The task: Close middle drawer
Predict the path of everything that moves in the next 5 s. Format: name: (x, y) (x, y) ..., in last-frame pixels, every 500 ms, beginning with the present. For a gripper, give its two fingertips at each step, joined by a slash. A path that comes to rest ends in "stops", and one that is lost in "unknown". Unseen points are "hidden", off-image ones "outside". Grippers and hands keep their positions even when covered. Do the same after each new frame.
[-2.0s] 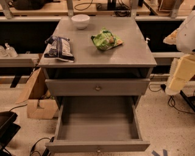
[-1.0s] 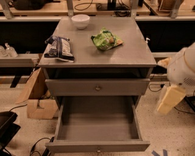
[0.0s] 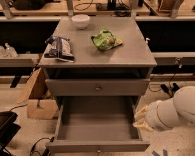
gray drawer with round knob: (98, 125) (98, 125) (98, 125) (98, 125) (98, 125) (98, 125) (98, 125) (98, 124) (98, 121) (98, 120) (97, 116)
robot gripper: (135, 116)/(133, 124) (135, 119)/(134, 121) (133, 128)/(133, 130) (131, 141)/(131, 144) (131, 154)/(131, 155) (127, 155)/(127, 155) (121, 153)/(121, 155) (117, 151)/(117, 154) (115, 148)/(115, 151) (115, 146)/(115, 149) (115, 142)/(115, 144)

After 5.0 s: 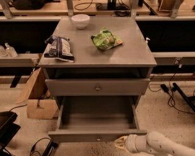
gray drawer with round knob: (97, 116) (98, 112) (98, 110) (98, 109) (97, 108) (97, 108) (97, 107) (98, 105) (98, 102) (98, 100) (98, 97)
robot gripper: (115, 142)/(115, 144) (113, 137)/(113, 139) (112, 133)/(112, 135) (110, 131)/(111, 133) (109, 134)/(110, 136) (109, 135)/(109, 137) (109, 129)/(109, 131) (109, 127)/(110, 129) (110, 124)/(110, 126) (110, 120)/(110, 122) (111, 117)/(111, 119)

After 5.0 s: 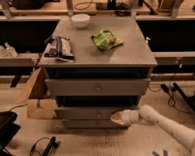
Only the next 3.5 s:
robot gripper: (111, 117)/(111, 119) (112, 116)/(112, 118) (113, 113)/(113, 115) (112, 113)/(112, 117) (112, 111)/(110, 122) (110, 117)/(110, 121) (111, 122)/(111, 124) (117, 126)/(117, 128)

